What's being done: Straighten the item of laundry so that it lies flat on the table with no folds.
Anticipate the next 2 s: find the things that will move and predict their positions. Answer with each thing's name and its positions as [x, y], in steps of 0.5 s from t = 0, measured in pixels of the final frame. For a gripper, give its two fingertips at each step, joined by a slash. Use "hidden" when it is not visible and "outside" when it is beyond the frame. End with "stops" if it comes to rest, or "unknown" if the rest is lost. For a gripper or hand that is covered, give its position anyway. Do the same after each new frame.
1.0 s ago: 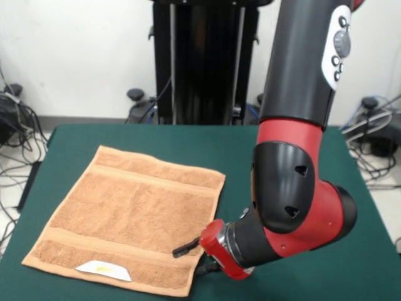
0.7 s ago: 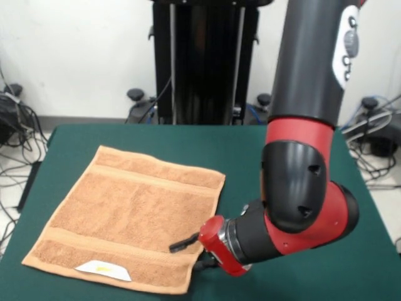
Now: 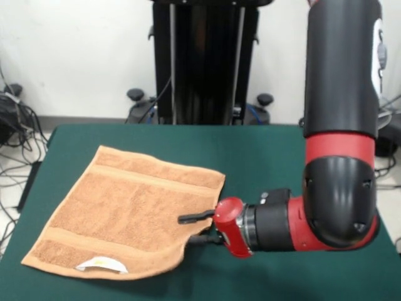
gripper: [188, 240]/[179, 226] [218, 256]/[208, 244] [304, 264]/[289, 252] outside/[387, 243] [322, 199]/[287, 182]

